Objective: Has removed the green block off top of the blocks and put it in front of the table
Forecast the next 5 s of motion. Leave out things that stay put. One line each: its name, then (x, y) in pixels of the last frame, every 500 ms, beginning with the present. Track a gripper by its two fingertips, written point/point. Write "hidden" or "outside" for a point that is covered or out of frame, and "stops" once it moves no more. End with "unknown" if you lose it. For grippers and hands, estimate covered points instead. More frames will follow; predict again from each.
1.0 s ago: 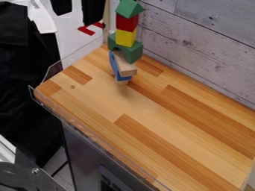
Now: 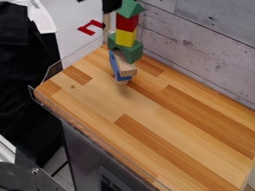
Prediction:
green triangular block: (129, 8) (129, 8) (129, 8) (129, 8) (129, 8) (129, 8) (128, 7) (127, 7) hidden hidden (123, 49)
black robot gripper: (83, 0)/(112, 11) outside outside outside (118, 0)/(140, 4) (117, 3)/(138, 8) (115, 7)/(136, 12) (114, 8)/(135, 13) outside (91, 8)/(104, 12) (110, 47)/(131, 60)

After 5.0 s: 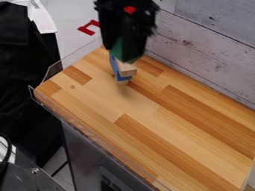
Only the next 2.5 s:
green triangular block: (123, 49) (113, 83) (108, 106) (104, 109) (98, 107) (101, 111)
black robot gripper: (110, 47)/(131, 60) (101, 81)/(122, 92) (98, 104)/(117, 114) (93, 111)/(112, 115) (88, 109)/(106, 113) (87, 108)/(109, 113)

